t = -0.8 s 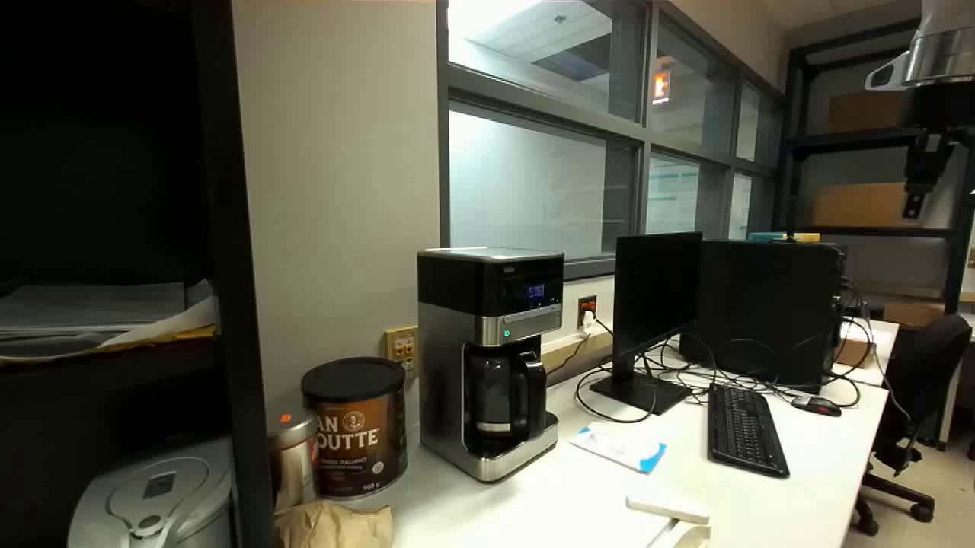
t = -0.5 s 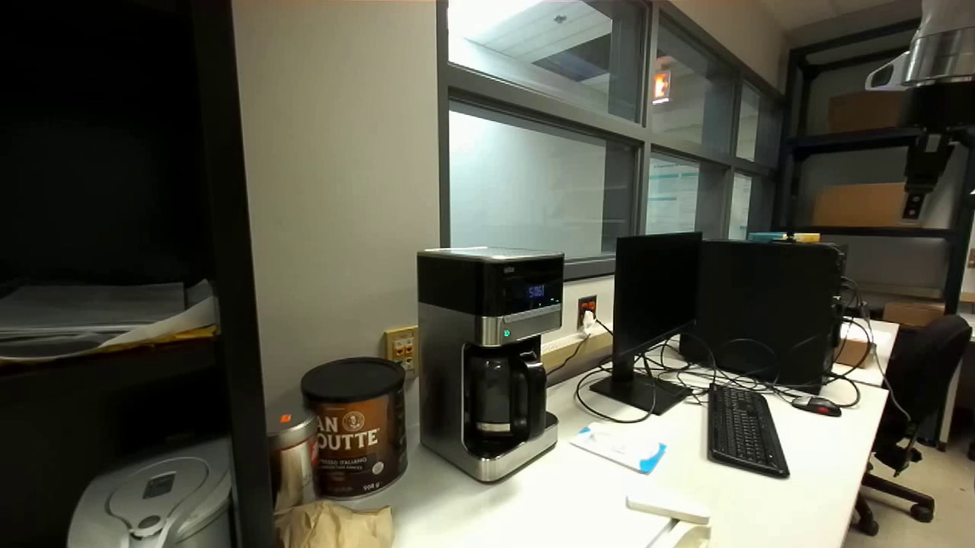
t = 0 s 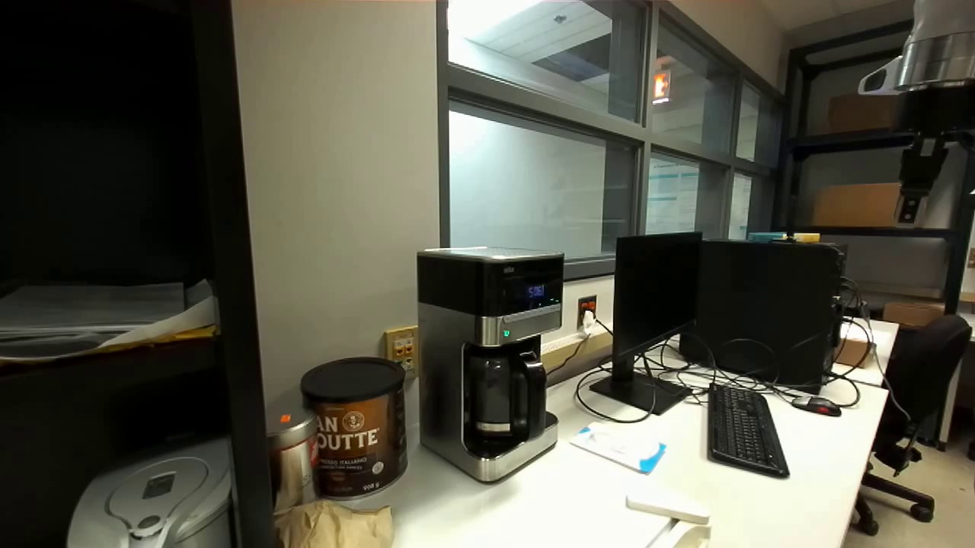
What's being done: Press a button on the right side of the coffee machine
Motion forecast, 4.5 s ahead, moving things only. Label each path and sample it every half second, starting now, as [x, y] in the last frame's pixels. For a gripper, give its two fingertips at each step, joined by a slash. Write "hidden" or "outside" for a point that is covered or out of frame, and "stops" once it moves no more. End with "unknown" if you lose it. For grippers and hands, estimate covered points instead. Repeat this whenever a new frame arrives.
gripper: [906, 220]/[904, 228] [808, 234]/[817, 248] [712, 265]/[724, 278] [658, 280]/[658, 280] [621, 296]/[621, 296] [590, 311]/[591, 311] [567, 312]/[568, 313] [560, 317]/[560, 318] stops

